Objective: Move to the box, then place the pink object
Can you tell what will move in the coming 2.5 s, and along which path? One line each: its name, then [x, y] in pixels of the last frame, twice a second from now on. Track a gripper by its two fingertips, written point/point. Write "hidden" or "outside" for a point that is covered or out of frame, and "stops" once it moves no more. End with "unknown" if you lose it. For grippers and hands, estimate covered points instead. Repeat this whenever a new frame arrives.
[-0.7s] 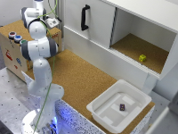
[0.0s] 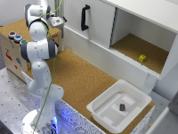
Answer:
pink block: hidden [60, 38] [75, 54] hidden hidden hidden
gripper: [47, 31]/[44, 32] [62, 36]/[58, 36] [77, 51]/[73, 51] [95, 68]/[91, 67] [111, 85]/[106, 83] [121, 93]/[116, 91]

